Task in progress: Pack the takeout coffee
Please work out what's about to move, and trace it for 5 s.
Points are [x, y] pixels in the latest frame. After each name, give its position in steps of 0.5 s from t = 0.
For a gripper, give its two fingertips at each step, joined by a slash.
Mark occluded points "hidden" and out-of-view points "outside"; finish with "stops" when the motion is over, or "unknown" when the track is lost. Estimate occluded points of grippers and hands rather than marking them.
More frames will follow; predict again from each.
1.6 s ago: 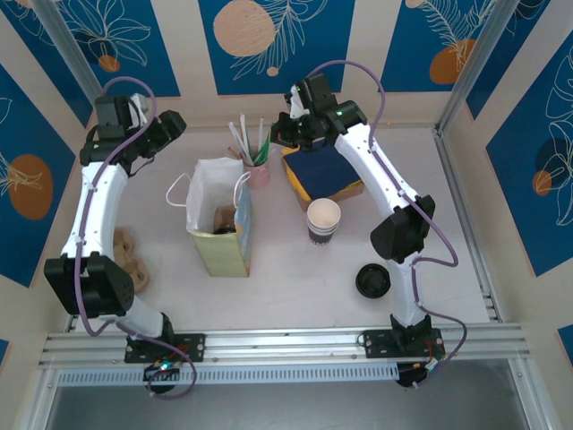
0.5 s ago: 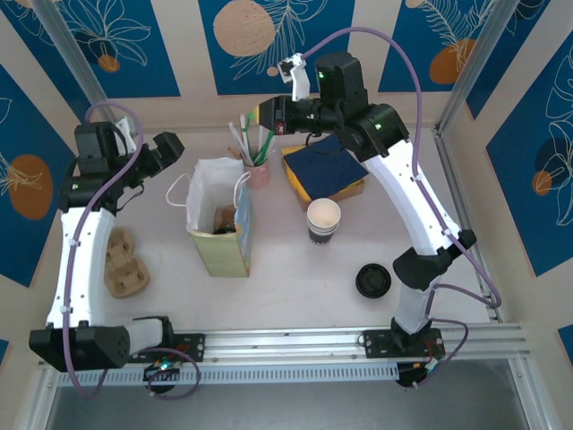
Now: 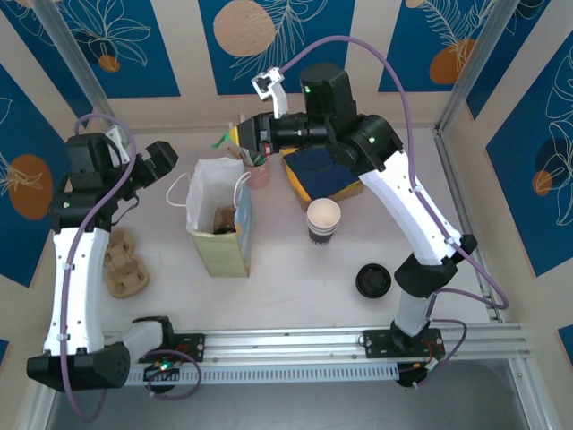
green straw: [221, 141] [222, 154] [223, 168] hidden hidden hidden hidden hidden hidden hidden hidden
robot's left gripper: [142, 172]/[170, 153] [138, 175]/[167, 156] [138, 175]/[167, 156] [138, 175]/[167, 157] [142, 175]/[171, 157] [161, 158]/[192, 145] [192, 148]/[225, 143] [203, 144]/[237, 144] stops
robot's right gripper: [232, 135]/[232, 135] [224, 161]/[224, 161] [228, 157]/[228, 157] [231, 152]/[232, 152] [230, 151]/[238, 153] [255, 136]/[269, 138] [305, 150]/[320, 154] [333, 171]/[355, 177] [330, 166]/[352, 168] [319, 168]/[341, 166] [315, 171]/[336, 167]

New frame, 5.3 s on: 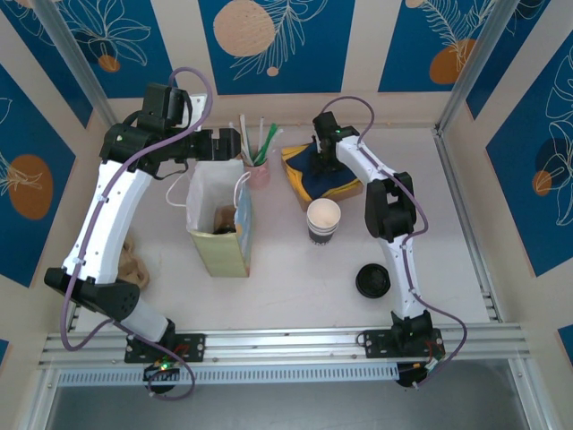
dark blue napkin: [323, 170] [325, 162] [324, 157] [319, 149] [312, 139] [290, 140] [245, 151] [203, 159] [181, 163] [181, 168] [197, 177]
robot's left gripper: [202, 145]/[236, 145] [202, 145]/[236, 145] [201, 145]/[235, 144] [183, 145]/[221, 143] [156, 165]/[196, 158] [150, 185]/[189, 174] [138, 187]/[178, 176] [105, 201]/[148, 187] [90, 207]/[134, 192] stops
robot's right gripper: [318, 171]/[330, 168] [324, 163]/[328, 162] [328, 157]/[329, 157] [328, 145]/[328, 145] [325, 134]/[325, 134] [308, 132]/[308, 132] [257, 151]/[257, 151] [213, 154]/[213, 154] [187, 153]/[187, 153] [202, 178]/[202, 178] [215, 181]/[216, 181]

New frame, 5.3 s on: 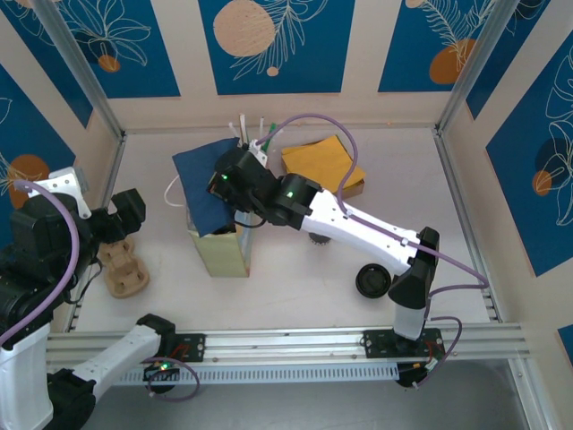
dark blue napkin: [206, 183] [209, 188] [216, 205] [216, 205] [217, 205] [217, 204] [217, 204] [217, 204] [218, 204] [222, 205] [227, 206]
robot's left gripper: [88, 206]/[133, 192] [89, 206]/[134, 193] [89, 206]/[135, 193] [104, 204]/[149, 193] [132, 189]/[175, 181] [139, 170]/[181, 164] [117, 172]/[155, 159] [130, 222]/[163, 211] [146, 213]/[176, 204] [156, 208]/[186, 203] [171, 206]/[201, 207]
robot's right gripper: [220, 180]/[220, 180] [213, 173]/[223, 179] [206, 167]/[218, 173] [202, 151]/[227, 156] [286, 164]/[325, 170] [367, 178]/[404, 190] [386, 192]/[421, 204] [381, 205]/[413, 212] [370, 201]/[400, 203] [361, 197]/[390, 196] [360, 203]/[388, 201]

